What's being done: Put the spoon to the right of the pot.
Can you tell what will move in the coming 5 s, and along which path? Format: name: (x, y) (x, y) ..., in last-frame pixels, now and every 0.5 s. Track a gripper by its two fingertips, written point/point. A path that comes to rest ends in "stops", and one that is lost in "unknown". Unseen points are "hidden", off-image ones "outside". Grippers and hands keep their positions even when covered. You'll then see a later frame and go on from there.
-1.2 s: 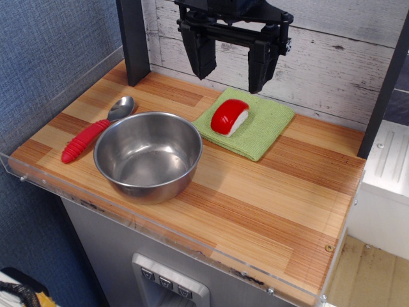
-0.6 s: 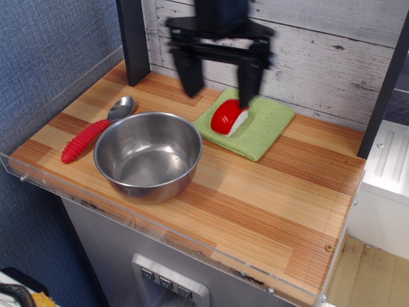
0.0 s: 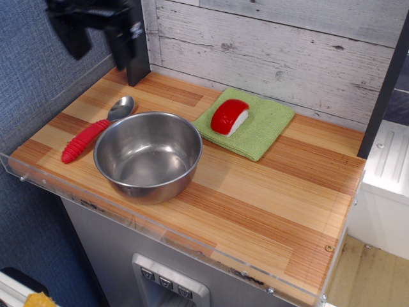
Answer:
red-handled spoon: (96, 129) (96, 129) (96, 129) (96, 129) (96, 129) (96, 129) (92, 115) (103, 83) (191, 107) (263, 176) (268, 195)
steel pot: (148, 157) (148, 157) (148, 157) (148, 157) (154, 159) (162, 161) (167, 162) stops
black robot gripper: (80, 57)/(121, 69) (53, 78)/(87, 90) (53, 101)/(87, 113) (52, 124)/(86, 136) (56, 137)/(84, 147) (60, 148)/(82, 155) (59, 143)/(79, 148) (68, 120)/(94, 123) (155, 145)/(185, 150) (225, 208)/(255, 218) (232, 224)/(259, 235)

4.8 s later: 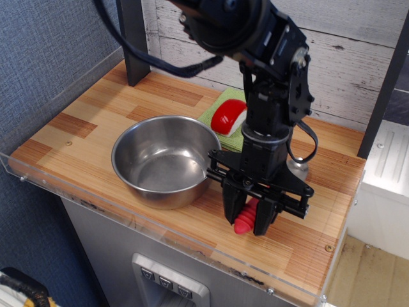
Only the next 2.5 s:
black robot gripper: (232, 223)/(259, 234) (231, 226)/(259, 237) (220, 207)/(256, 219) (192, 152)/(245, 166) (184, 126)/(234, 142) (181, 111)/(226, 128)

